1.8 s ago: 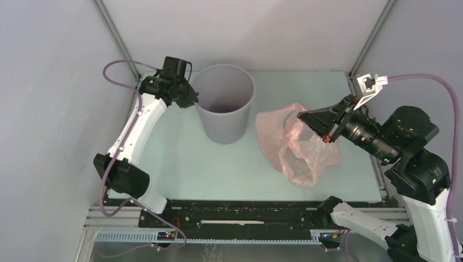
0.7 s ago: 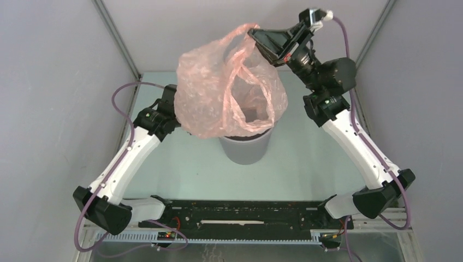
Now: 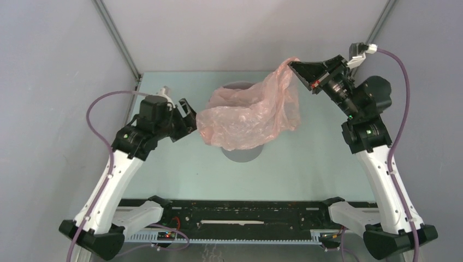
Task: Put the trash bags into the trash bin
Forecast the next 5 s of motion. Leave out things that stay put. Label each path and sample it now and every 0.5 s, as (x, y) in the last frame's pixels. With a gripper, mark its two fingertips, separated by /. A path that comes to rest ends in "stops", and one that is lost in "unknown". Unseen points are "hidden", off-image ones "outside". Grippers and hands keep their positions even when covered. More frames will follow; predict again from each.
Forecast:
pink plastic trash bag: (252, 114) (257, 109) (261, 105) (257, 106) (248, 109) (243, 106) (242, 108) (241, 109) (241, 110) (239, 112) (237, 113)
robot's left gripper: (191, 130)/(205, 121) (172, 128)/(186, 119) (222, 111)/(233, 113) (231, 109)/(241, 107) (215, 104)/(232, 102) (214, 103)/(230, 104) (220, 102)/(226, 102) (217, 107)/(217, 107) (223, 116)/(223, 116) (220, 116)/(220, 116) (209, 124)/(209, 124)
robot's right gripper: (291, 62)/(291, 62) (297, 59)/(297, 59) (290, 63)/(290, 63) (262, 67)/(262, 67) (254, 71)/(254, 71) (241, 78)/(241, 78) (238, 78)/(238, 78) (238, 91)/(246, 94) (239, 112)/(255, 102) (239, 112)/(252, 99) (252, 105)/(252, 105)

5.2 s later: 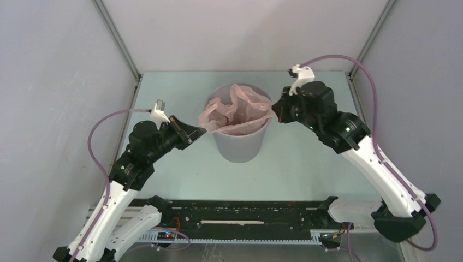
robot's left gripper: (205, 129)/(205, 129) (207, 139)/(207, 139) (208, 137)/(208, 137) (199, 145)/(207, 139) (171, 131)/(188, 125) (194, 111)/(217, 112) (193, 105)/(201, 105) (187, 108)/(187, 108) (186, 102)/(186, 102) (194, 110)/(194, 110) (196, 110)/(196, 110)
robot's right gripper: (272, 107)/(272, 107) (270, 126)/(270, 126) (280, 125)/(280, 125) (275, 125)/(279, 127) (276, 124)/(290, 121) (243, 118)/(260, 108) (253, 102)/(259, 99) (271, 96)/(273, 96) (267, 90)/(269, 90) (265, 88)/(277, 89) (258, 105)/(274, 105)

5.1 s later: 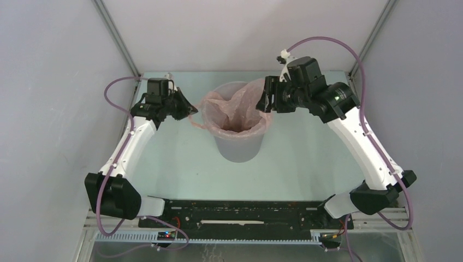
robot's left gripper: (196, 110)/(196, 110) (197, 112)/(197, 112) (198, 114)/(198, 114) (202, 115)/(202, 115) (203, 119)/(203, 119) (203, 121)/(203, 121) (203, 121)/(203, 121) (203, 121)/(203, 121) (202, 122)/(202, 122) (200, 123)/(200, 122) (190, 110)/(190, 110)
robot's right gripper: (259, 106)/(272, 106) (281, 115)/(281, 115) (273, 107)/(273, 107) (267, 116)/(271, 118) (279, 107)/(292, 107) (250, 94)/(259, 78) (247, 95)/(250, 84) (251, 80)/(251, 80) stops

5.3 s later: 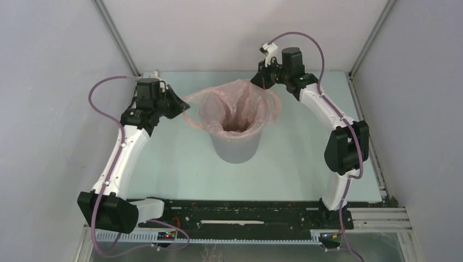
robot's left gripper: (188, 106)/(188, 106) (194, 108)/(194, 108) (199, 124)/(199, 124) (200, 127)/(203, 125) (204, 134)/(205, 133) (211, 137)/(212, 136) (213, 139)/(214, 139) (198, 145)/(210, 138) (172, 138)/(188, 131) (180, 134)/(191, 128) (208, 142)/(211, 140)
robot's right gripper: (252, 80)/(252, 80) (252, 91)/(252, 91) (253, 94)/(260, 93) (280, 84)/(293, 88) (273, 118)/(280, 124) (267, 123)/(270, 126) (266, 127)/(271, 130) (287, 121)/(300, 126) (257, 96)/(274, 95) (225, 118)/(236, 116) (228, 106)/(234, 105)

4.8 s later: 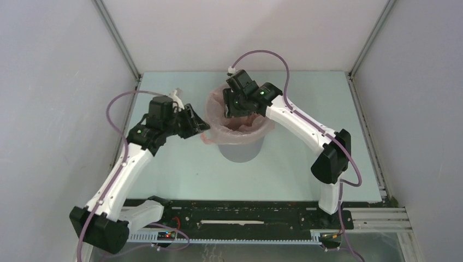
pink plastic trash bag: (239, 114) (239, 112) (240, 112) (242, 110) (243, 108) (242, 107) stops
grey trash bin: (239, 121) (239, 118) (239, 118) (241, 116) (242, 114) (243, 113) stops
robot's left gripper: (203, 129)/(209, 126) (211, 147)/(215, 145) (212, 152)/(216, 150) (212, 148)/(216, 145) (209, 144)/(215, 141) (209, 144)/(215, 140) (208, 143)/(215, 139) (207, 143)/(216, 139) (206, 144)/(215, 140) (204, 144)/(214, 139) (206, 138)/(214, 132)
robot's right gripper: (227, 115)/(237, 114) (230, 97)/(236, 96) (226, 100)/(237, 98) (246, 103)/(258, 102) (234, 107)/(245, 105) (231, 101)/(244, 99) (233, 114)/(247, 112) (230, 124)/(243, 122) (229, 110)/(244, 108) (258, 81)/(273, 82) (290, 96)/(297, 106)

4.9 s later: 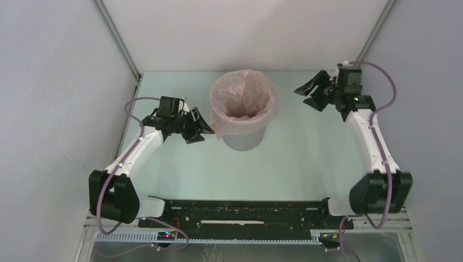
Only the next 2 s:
robot's left gripper: (205, 139)/(213, 132) (210, 137)/(216, 131) (214, 137)/(219, 132) (209, 139)/(217, 133) (194, 132)/(207, 125)
robot's right gripper: (295, 91)/(304, 100) (279, 102)/(285, 111) (269, 115)/(272, 120) (270, 114)/(274, 121) (282, 112)/(293, 119)

